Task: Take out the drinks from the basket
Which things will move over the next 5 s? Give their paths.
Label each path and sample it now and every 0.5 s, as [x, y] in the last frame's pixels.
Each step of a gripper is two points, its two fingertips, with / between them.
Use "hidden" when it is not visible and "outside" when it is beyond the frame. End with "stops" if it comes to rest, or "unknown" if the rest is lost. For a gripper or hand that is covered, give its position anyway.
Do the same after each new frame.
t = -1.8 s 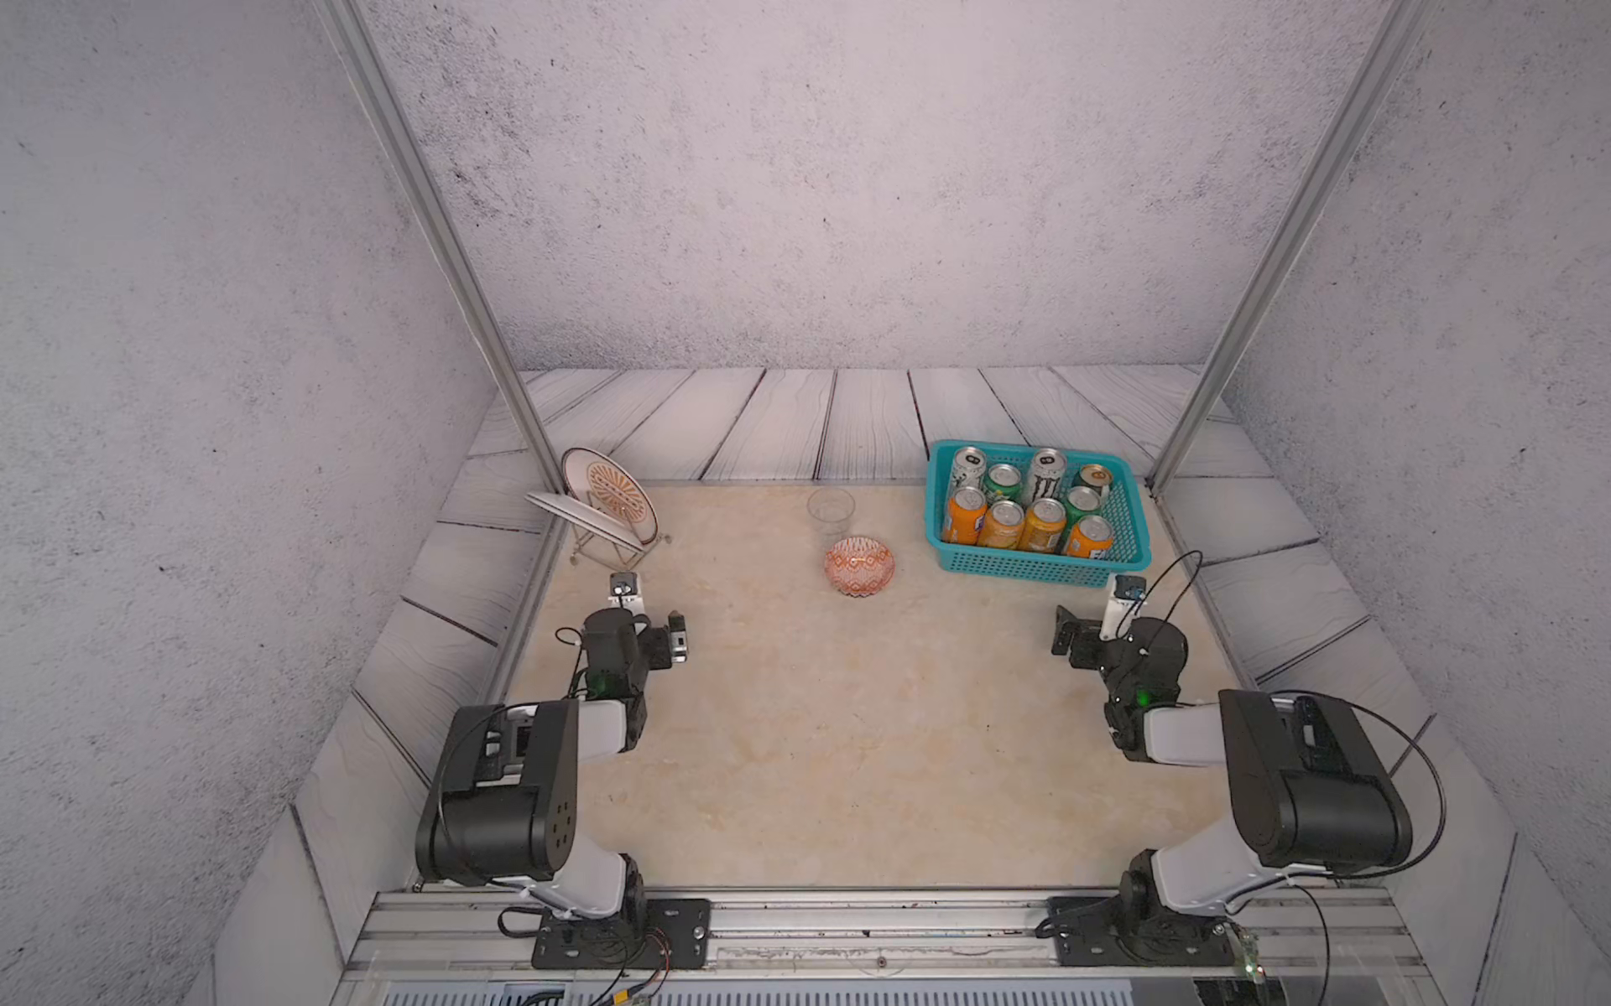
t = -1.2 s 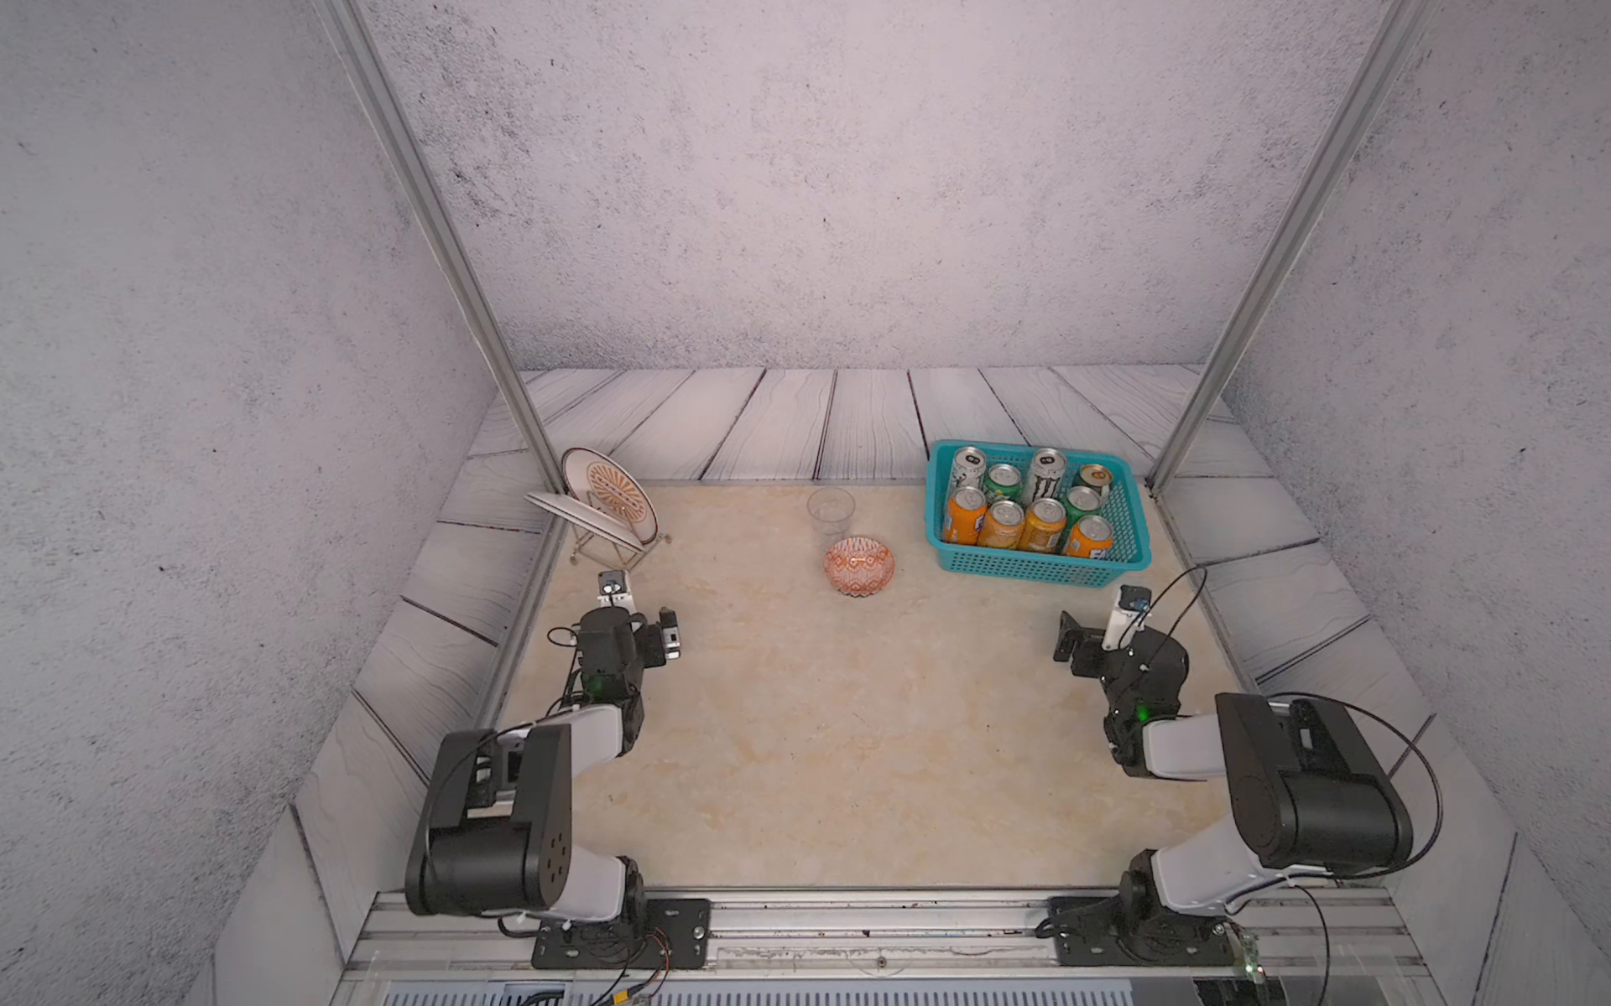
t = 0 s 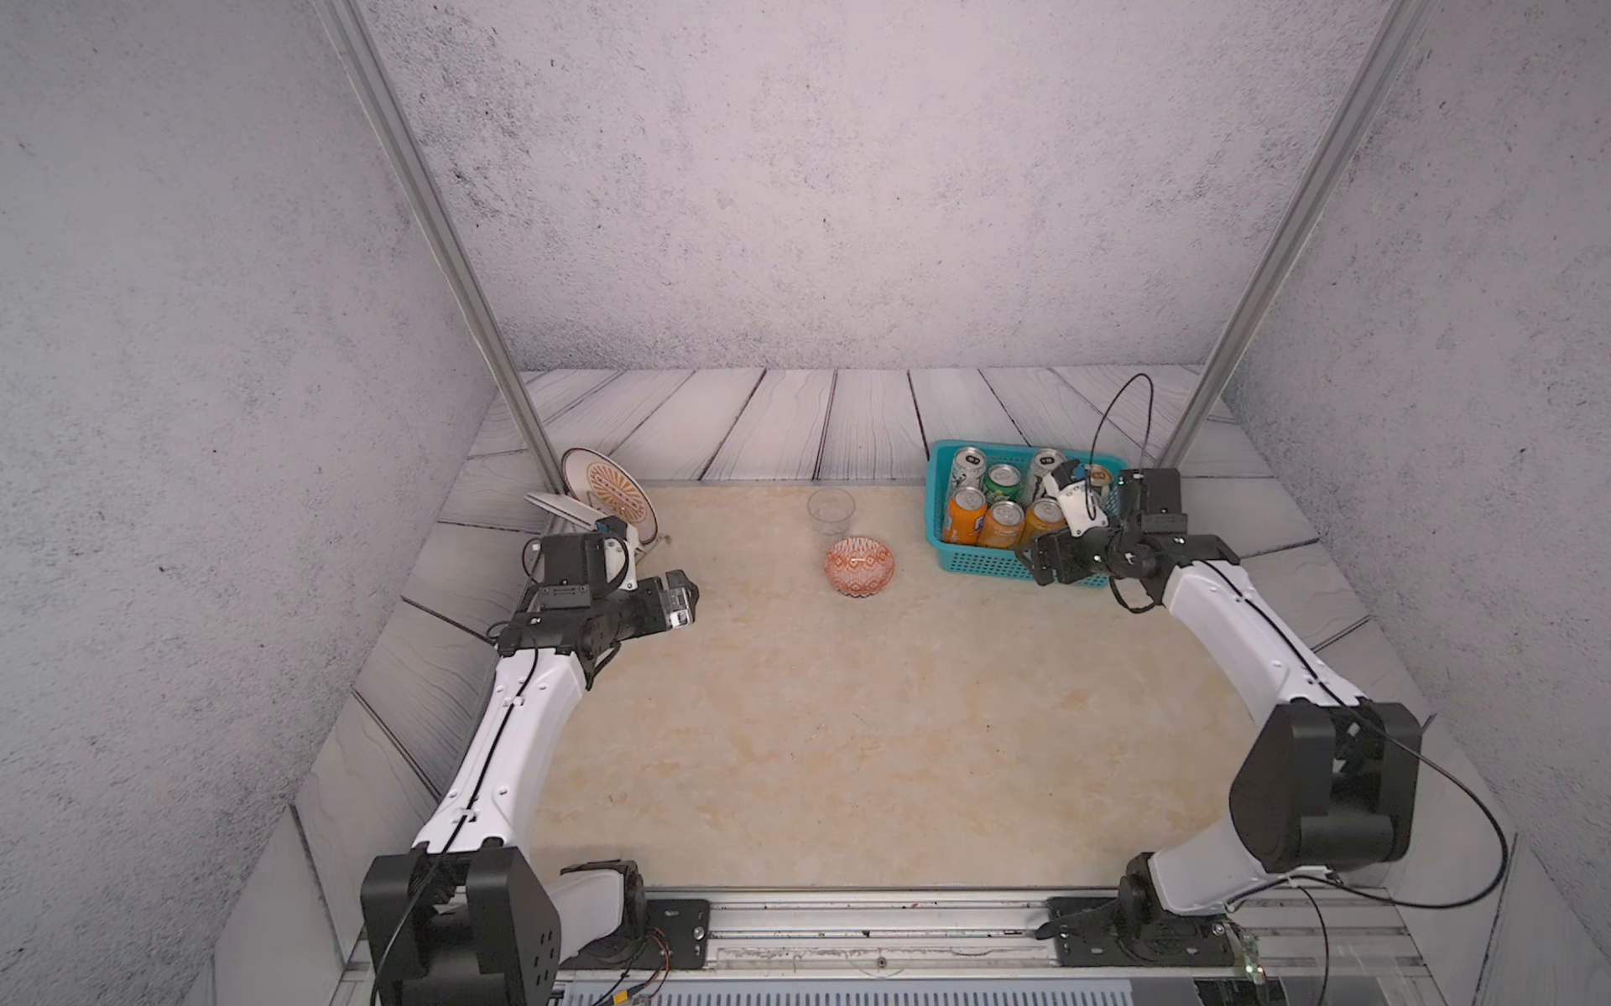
teal plastic basket: [1037, 513] [1037, 513] [1037, 513] [1037, 513] [1037, 513] [1042, 533] [1040, 568] [1027, 595] [1014, 621] [972, 644] [923, 640]
tall silver can: [967, 478] [967, 478] [967, 478] [967, 478] [967, 478] [969, 493] hidden hidden [941, 571] [899, 599] [846, 602]
orange soda can: [964, 513] [964, 513] [964, 513] [964, 513] [964, 513] [964, 531] [962, 561] [945, 590] [929, 619] hidden hidden
robot's right gripper: [1013, 553]/[1061, 535] [969, 562]/[997, 537] [954, 564]/[975, 540] [954, 569]/[967, 552] [956, 567]/[964, 552] [956, 584]/[961, 571] [953, 621]/[956, 610] [943, 660]/[946, 650] [924, 689]/[926, 678] [888, 722]/[888, 710] [840, 733]/[838, 720]

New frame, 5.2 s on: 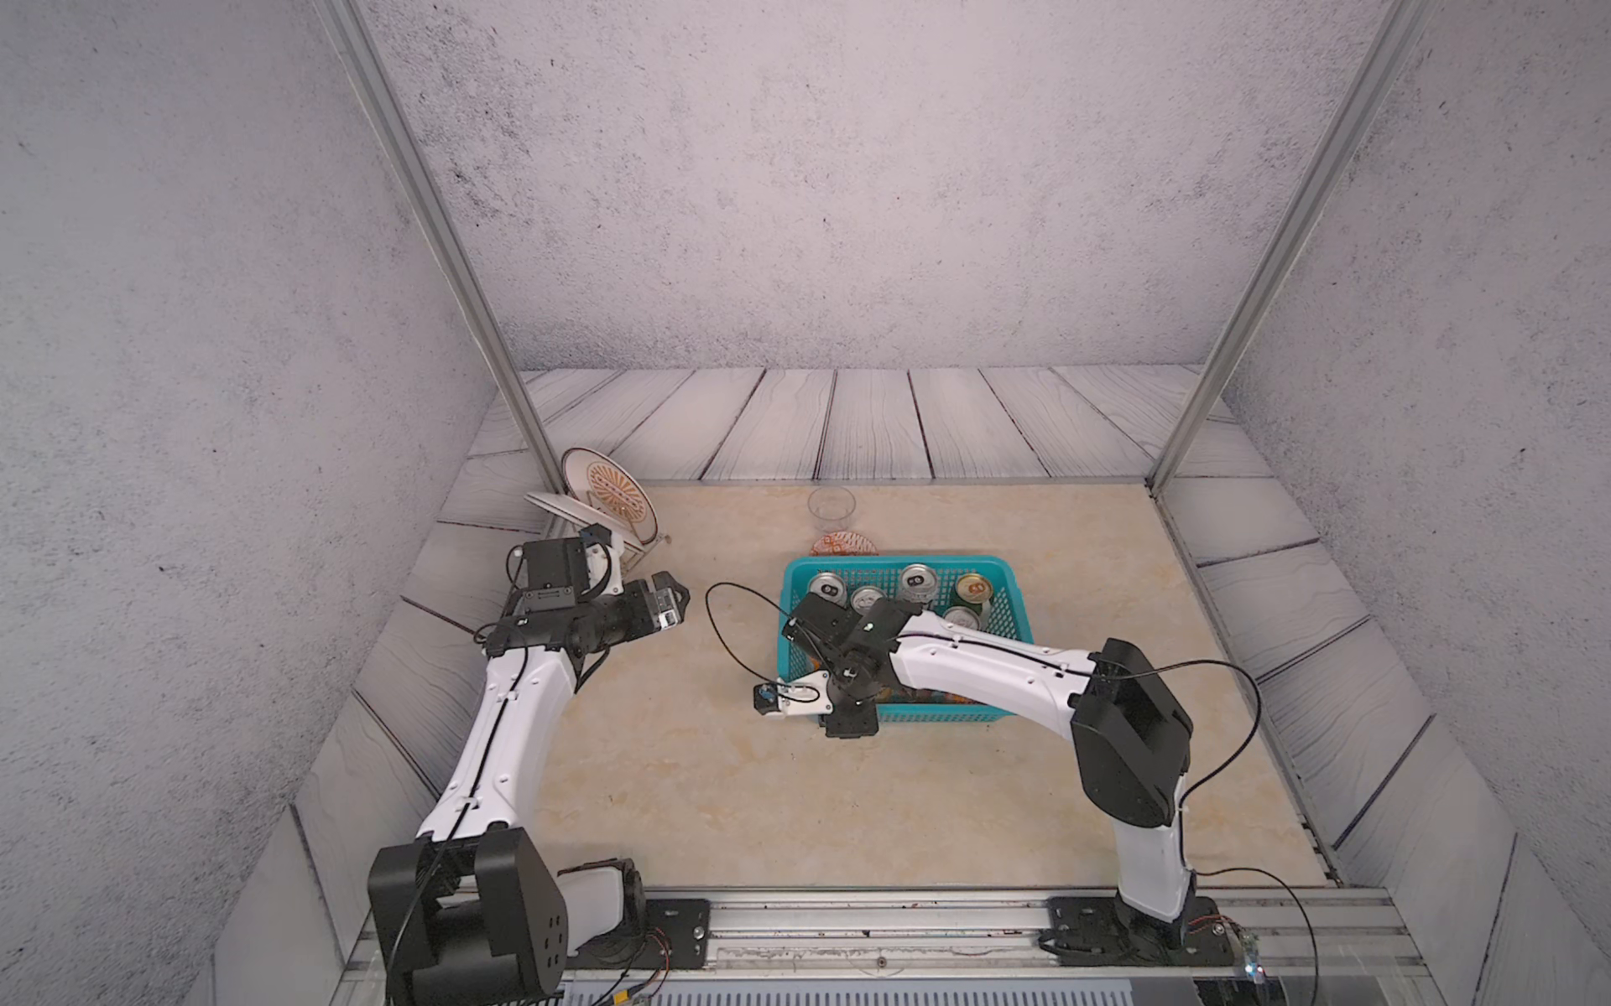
tall silver can: [826, 604] [826, 604] [826, 604] [826, 604] [826, 604] [826, 604] [823, 604] [778, 623] [734, 642] [715, 734] [738, 736]
robot's left gripper: [632, 615]/[687, 594] [631, 615]/[685, 594] [644, 601]/[698, 586] [746, 591]/[805, 600] [801, 580]/[855, 601] [813, 588]/[852, 604] [810, 590]/[844, 604] [784, 548]/[823, 563] [707, 594]/[752, 610] [684, 700]/[728, 712] [711, 711]/[753, 718]
robot's right gripper: [829, 730]/[827, 716] [804, 737]/[799, 702] [854, 708]/[861, 647] [991, 669]/[1049, 635] [1022, 678]/[1091, 670] stops

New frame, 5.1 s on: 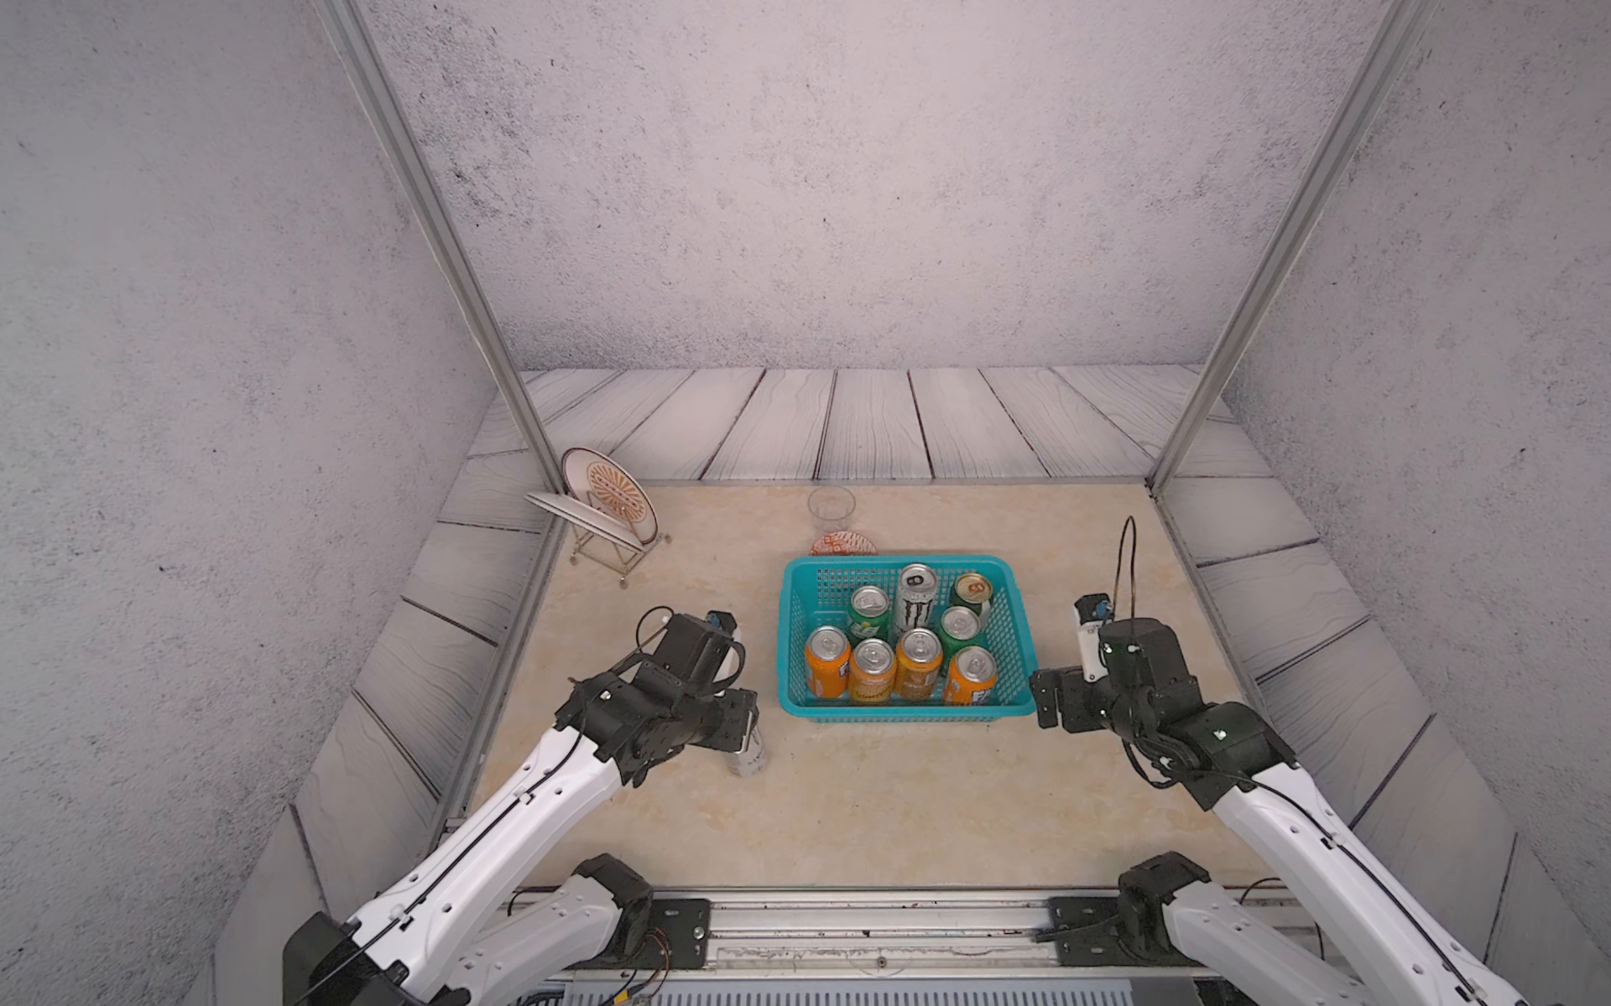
robot's left gripper: [713, 710]/[754, 717] [718, 710]/[759, 716] [713, 701]/[765, 709] [723, 645]/[790, 668] [787, 624]/[836, 664] [808, 634]/[850, 673] [815, 642]/[851, 675] [816, 643]/[848, 671] [807, 639]/[840, 670] [804, 626]/[840, 662] [818, 651]/[854, 697]

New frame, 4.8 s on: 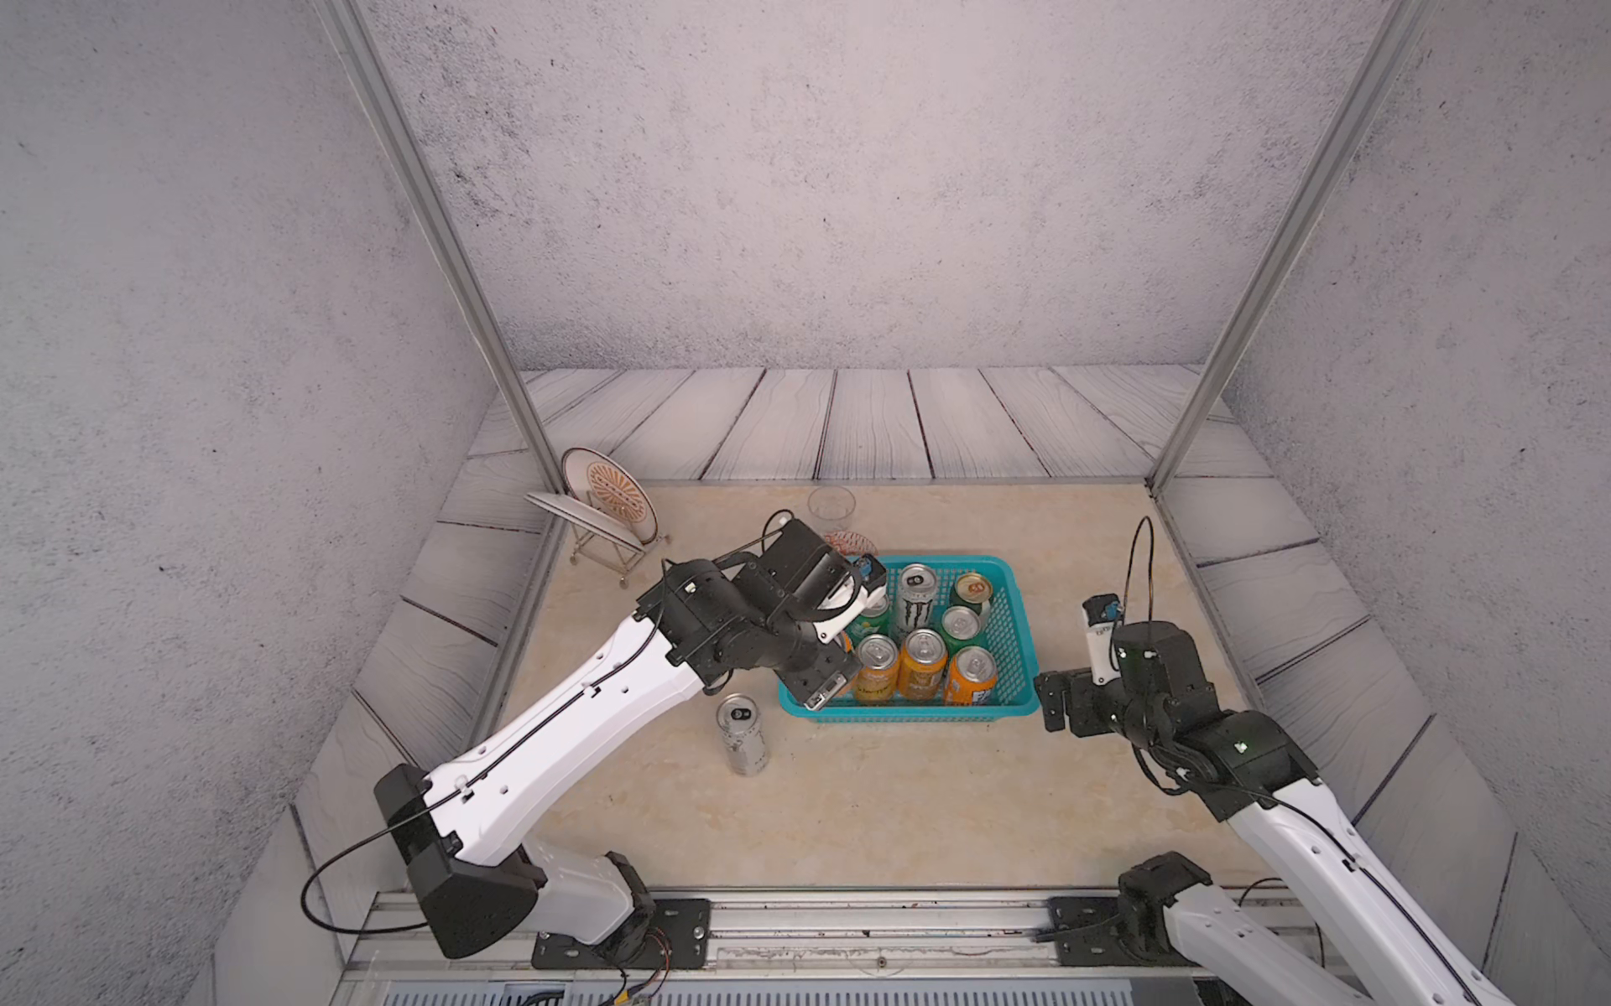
orange soda can: [823, 674] hidden hidden hidden [823, 752] stops
robot's left gripper: [811, 635]/[849, 677] [824, 670]/[861, 717] [804, 706]/[846, 744] [806, 719]/[850, 751] [805, 730]/[848, 758] [806, 731]/[853, 759] [805, 727]/[858, 759] [813, 686]/[877, 725] [812, 641]/[877, 682] [830, 641]/[889, 677] [849, 653]/[901, 686]

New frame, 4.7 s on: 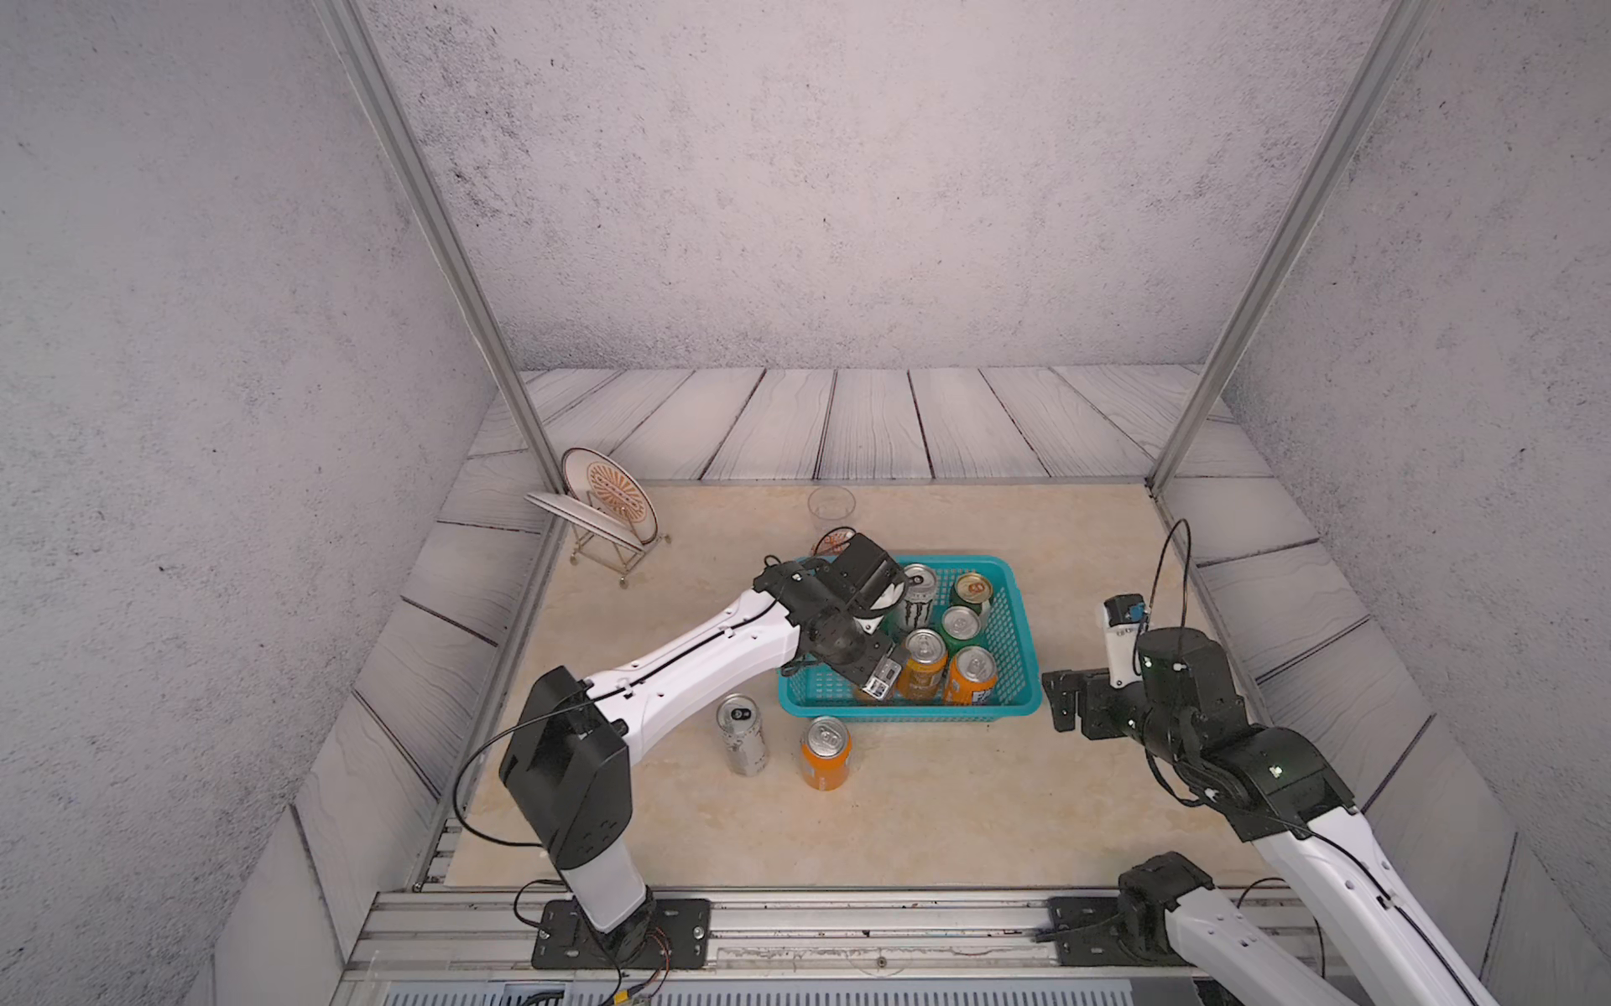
robot's left gripper: [837, 644]/[894, 679] [852, 653]/[902, 684] [856, 655]/[901, 683] [859, 654]/[898, 678] [850, 646]/[890, 673] [851, 637]/[894, 668] [858, 650]/[903, 686] [886, 683]/[930, 726] [902, 721]/[944, 764] [896, 735]/[936, 776] [892, 742]/[931, 781]

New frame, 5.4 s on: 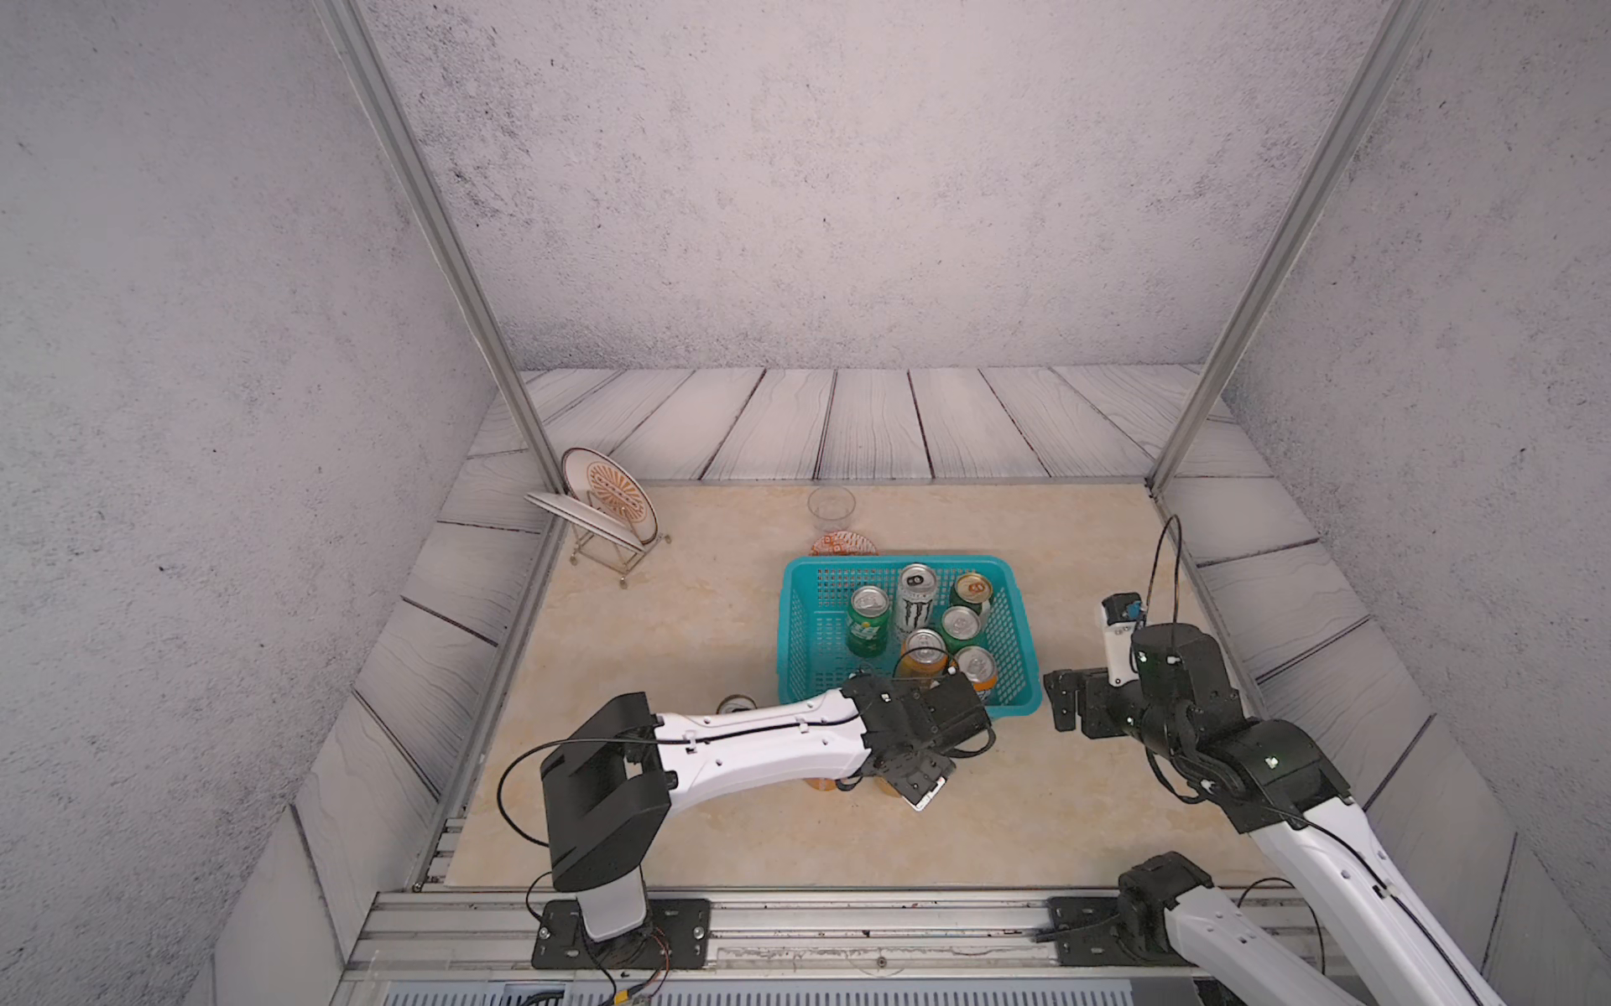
robot's left gripper: [886, 740]/[926, 776] [883, 738]/[923, 772] [881, 736]/[925, 772] [881, 722]/[934, 764] [884, 703]/[945, 751] [836, 626]/[901, 667] [731, 584]/[799, 611] [668, 573]/[737, 587] [663, 590]/[728, 593] [663, 598]/[727, 596] [669, 602]/[731, 598]
robot's right gripper: [1046, 680]/[1120, 675] [1046, 681]/[1120, 675] [1045, 683]/[1119, 678] [1045, 683]/[1118, 678] [1044, 683]/[1118, 678] [1044, 681]/[1117, 676] [1044, 680]/[1117, 674] [1044, 681]/[1118, 675] [1042, 682]/[1115, 676] [1023, 672]/[1092, 663] [966, 601]/[1029, 592]

